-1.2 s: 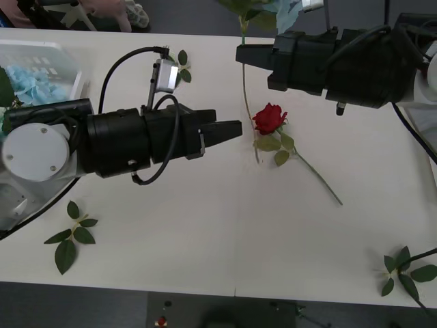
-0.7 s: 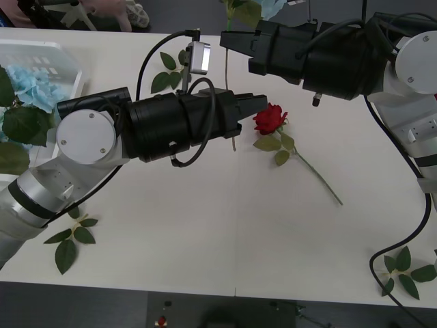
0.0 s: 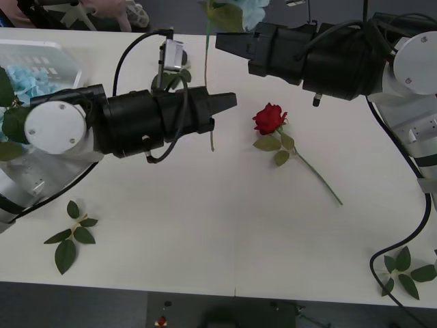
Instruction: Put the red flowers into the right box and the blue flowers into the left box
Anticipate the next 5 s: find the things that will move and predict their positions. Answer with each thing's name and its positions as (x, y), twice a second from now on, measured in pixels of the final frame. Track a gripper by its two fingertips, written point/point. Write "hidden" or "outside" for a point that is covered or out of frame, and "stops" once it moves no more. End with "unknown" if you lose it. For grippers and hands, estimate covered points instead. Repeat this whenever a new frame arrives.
left gripper: (236, 99)/(233, 99) outside outside outside outside (121, 140)/(94, 113) (170, 180)/(147, 132) (175, 179)/(152, 131) stops
right gripper: (216, 41)/(240, 45) (250, 95)/(277, 92) (271, 133)/(291, 119) (270, 141)/(288, 125) (273, 140)/(285, 129) (278, 137)/(283, 132) (283, 131)/(288, 127) outside outside outside outside

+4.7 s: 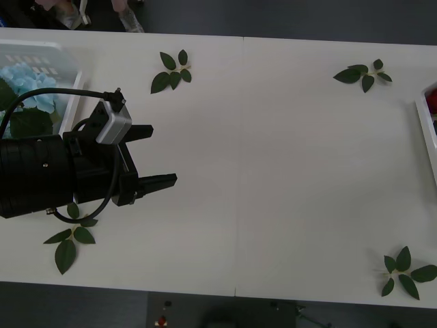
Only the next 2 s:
right gripper: outside outside outside (306, 142)/(321, 97) (318, 159)/(318, 105)

